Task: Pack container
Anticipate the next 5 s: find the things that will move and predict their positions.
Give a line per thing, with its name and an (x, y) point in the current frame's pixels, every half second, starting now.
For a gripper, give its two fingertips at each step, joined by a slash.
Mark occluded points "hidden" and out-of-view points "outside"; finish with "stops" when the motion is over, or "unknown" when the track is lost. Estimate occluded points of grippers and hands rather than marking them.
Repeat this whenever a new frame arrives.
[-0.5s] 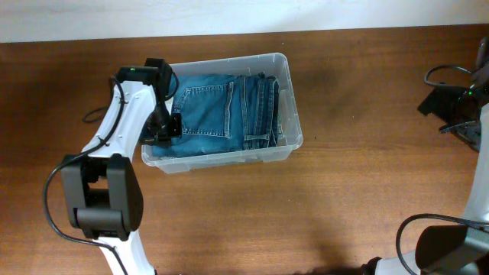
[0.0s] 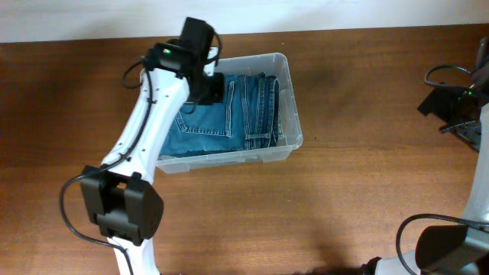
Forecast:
robot's left gripper: (213, 97)/(213, 97) (251, 113)/(251, 113) (265, 77)/(265, 77) (263, 85)/(263, 86) (182, 81)/(227, 89) (103, 154)/(162, 161) (121, 214)/(167, 211) (131, 185)/(176, 186) (130, 178)/(173, 184) (129, 171)/(173, 176) (130, 174)/(172, 178)

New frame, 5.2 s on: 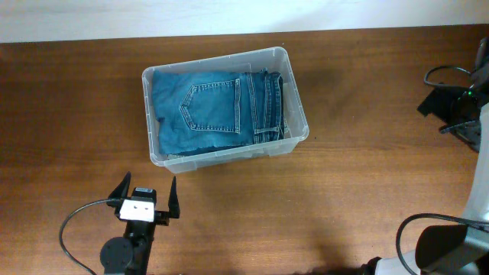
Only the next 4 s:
robot's right gripper: (427, 108)/(466, 134) (427, 108)/(466, 134) (430, 102)/(471, 130) (435, 139)/(487, 173) (401, 162)/(449, 182) (354, 161)/(393, 163) (348, 161)/(385, 160) stops

